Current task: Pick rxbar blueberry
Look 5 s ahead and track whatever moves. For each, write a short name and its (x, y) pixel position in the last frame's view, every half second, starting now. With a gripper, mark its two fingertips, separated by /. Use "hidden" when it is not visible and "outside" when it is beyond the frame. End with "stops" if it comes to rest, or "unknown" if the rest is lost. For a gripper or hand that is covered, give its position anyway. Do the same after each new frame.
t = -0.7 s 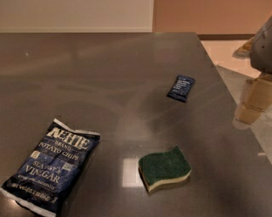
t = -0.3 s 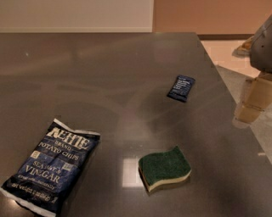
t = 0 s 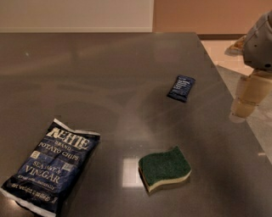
robot gripper: (226, 53)/(236, 120) (208, 47)/(227, 106) (193, 48)/(219, 98) (180, 52)/(211, 93) (166, 56)/(204, 89) (164, 62)/(205, 90) (163, 68)/(207, 92) (164, 75)/(203, 94) (170, 80)/(198, 93) (176, 84)/(193, 92) (176, 84)/(190, 91)

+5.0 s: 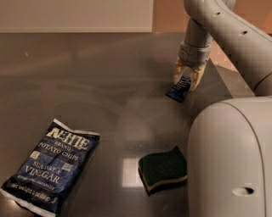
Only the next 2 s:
dark blue snack bar: (180, 89) (180, 89) (179, 83) (176, 72) (171, 57)
robot gripper: (176, 84)/(190, 91) (176, 84)/(190, 91) (175, 76)/(190, 83) (174, 63)/(188, 70) (174, 48)/(179, 51)

